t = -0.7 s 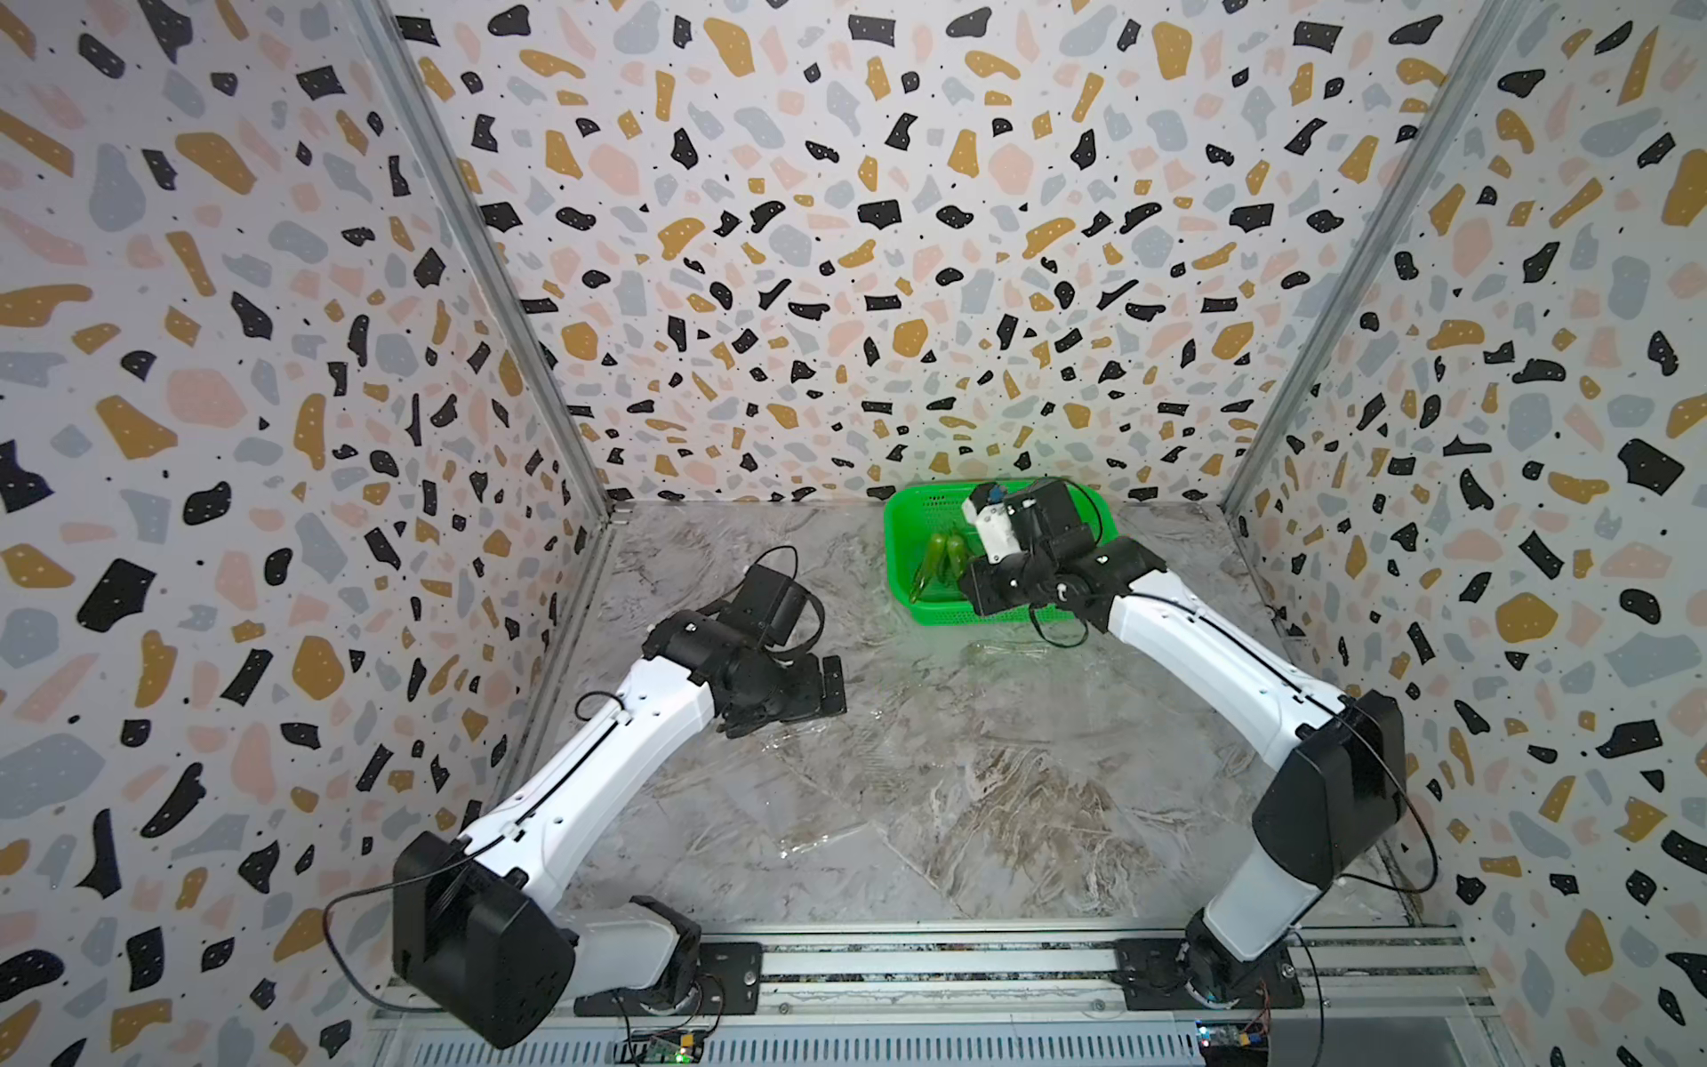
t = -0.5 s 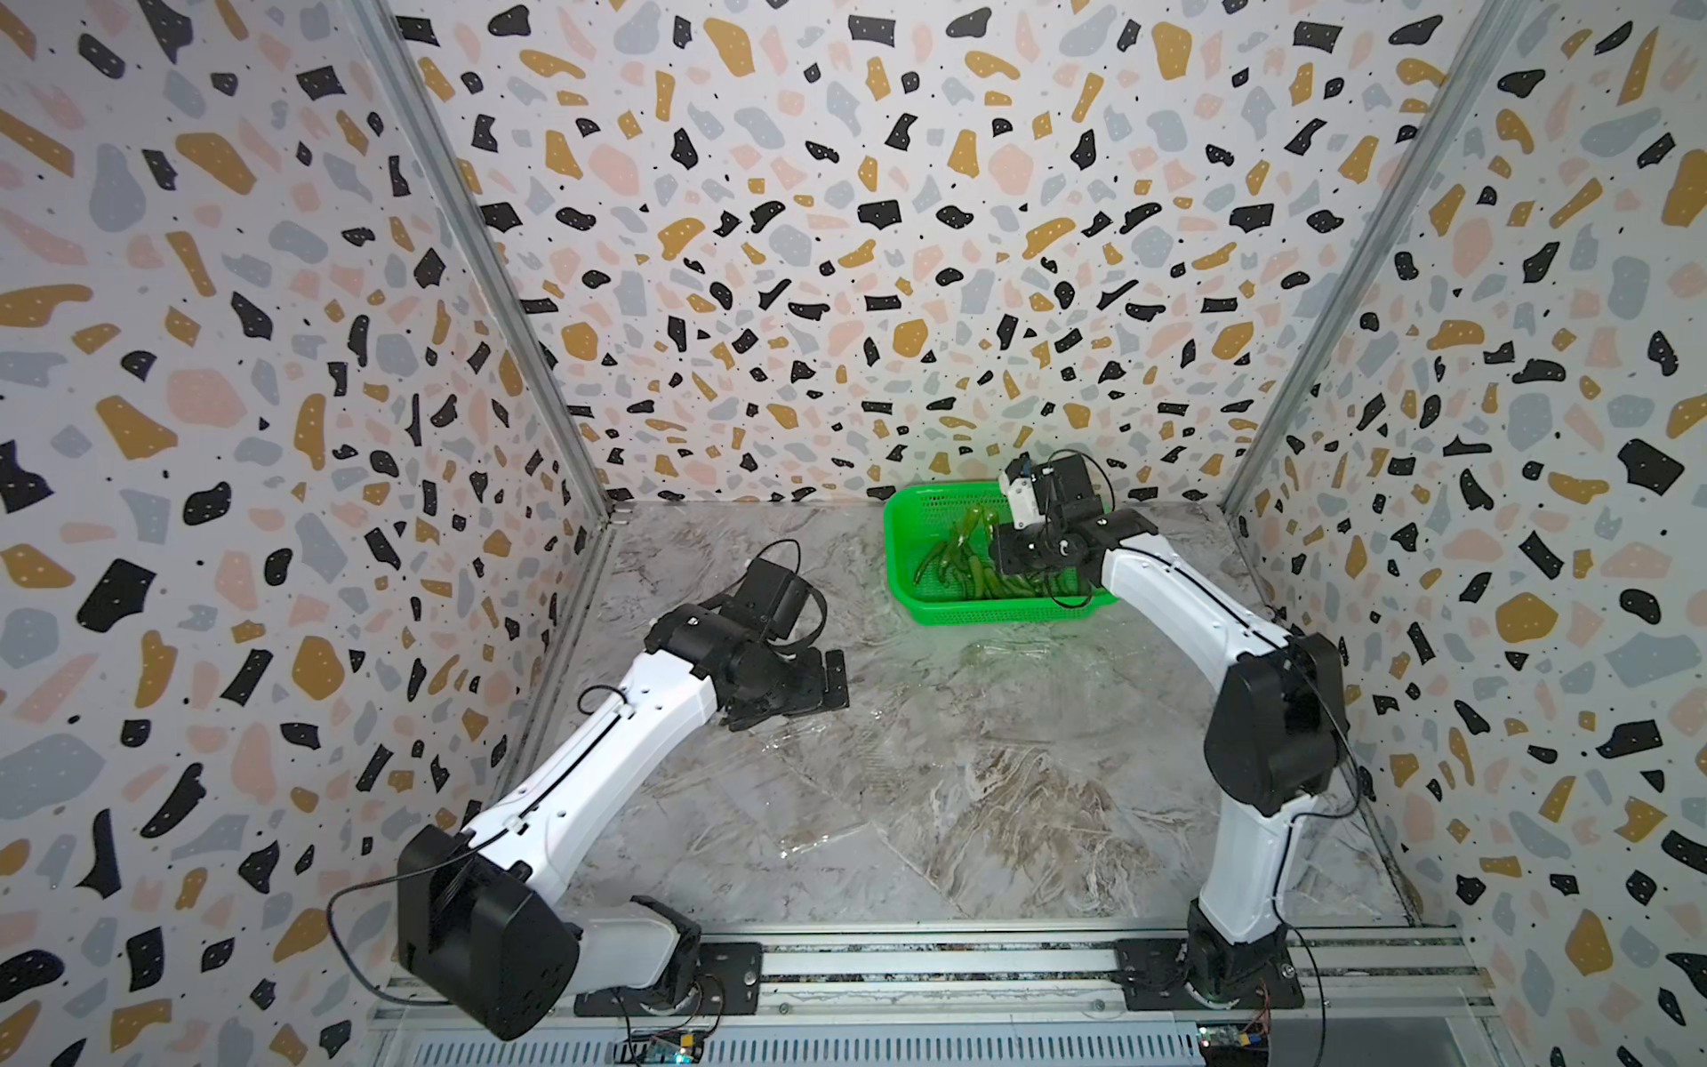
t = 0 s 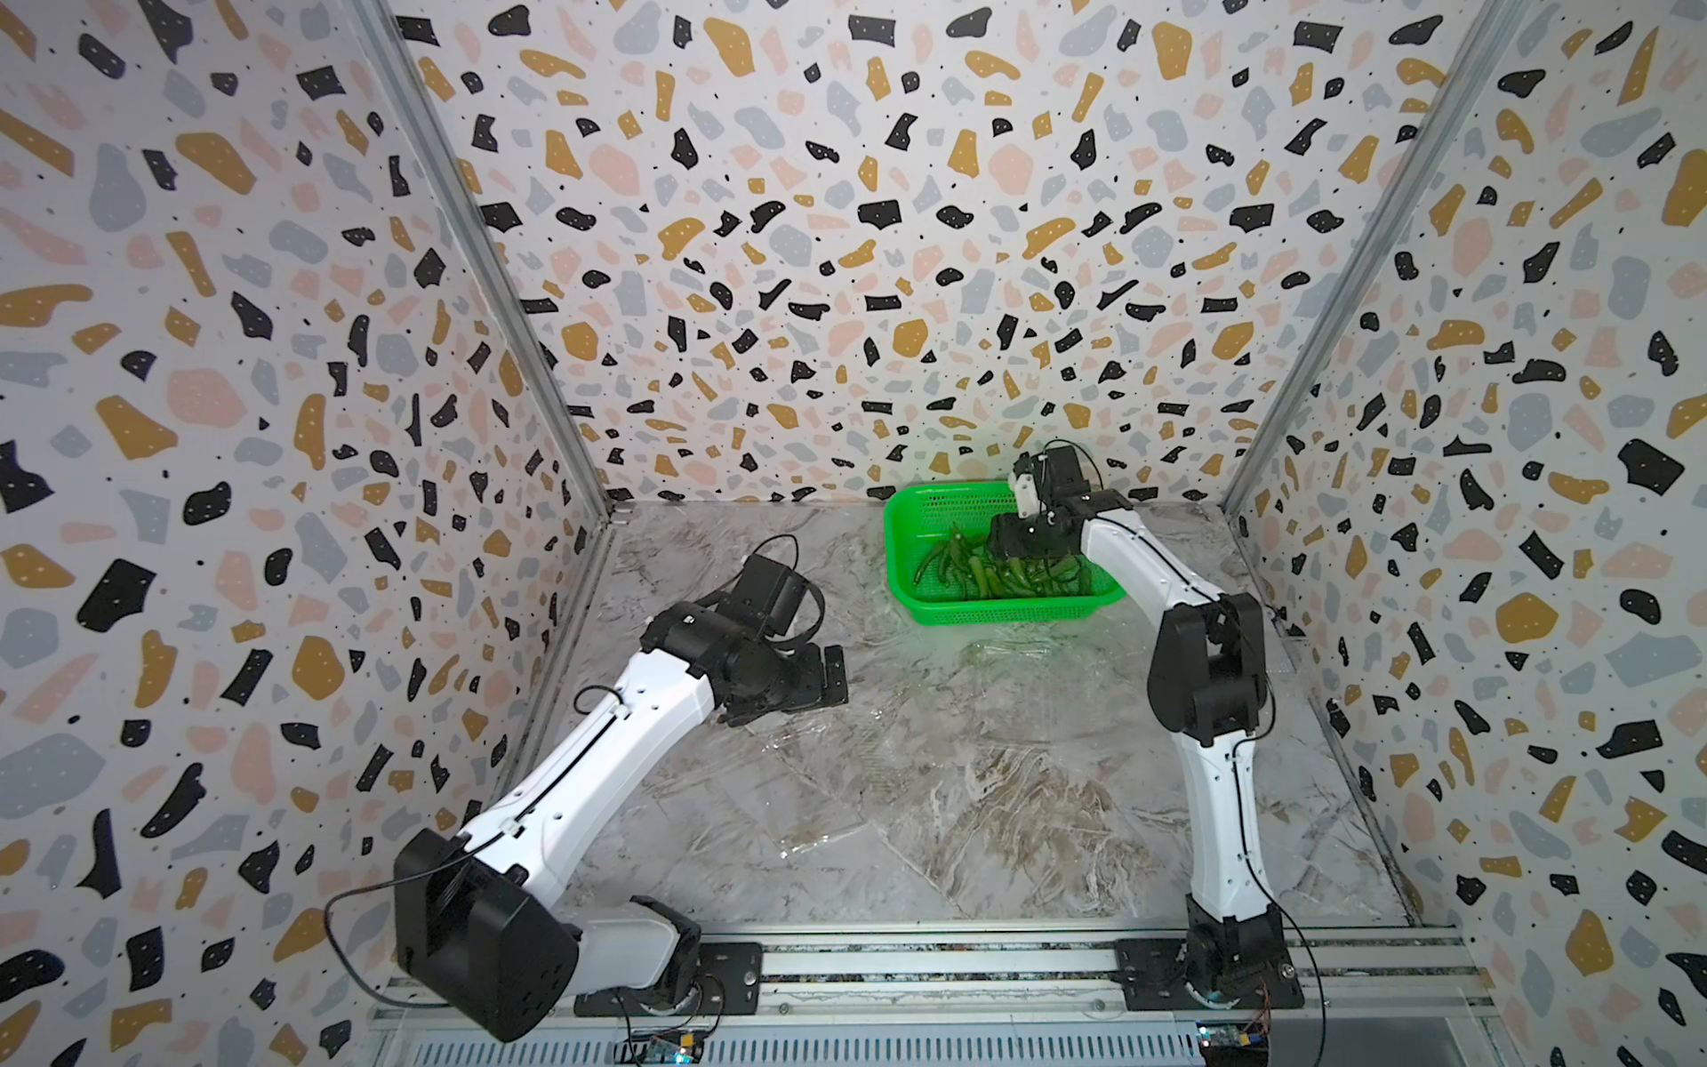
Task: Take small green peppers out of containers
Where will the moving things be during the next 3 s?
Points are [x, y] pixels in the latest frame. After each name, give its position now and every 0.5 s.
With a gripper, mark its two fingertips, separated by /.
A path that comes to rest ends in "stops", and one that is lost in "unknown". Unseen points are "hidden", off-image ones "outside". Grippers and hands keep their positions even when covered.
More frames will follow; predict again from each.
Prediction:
left gripper: [840, 648]/[811, 646] [795, 616]/[757, 611] [768, 622]/[726, 618] [746, 632]/[700, 629] [743, 655]/[694, 653] stops
right gripper: [992, 531]/[1019, 523] [1118, 558]/[1149, 547] [1113, 605]/[1153, 599] [1109, 646]/[1155, 643] [1104, 659]/[1153, 656] stops

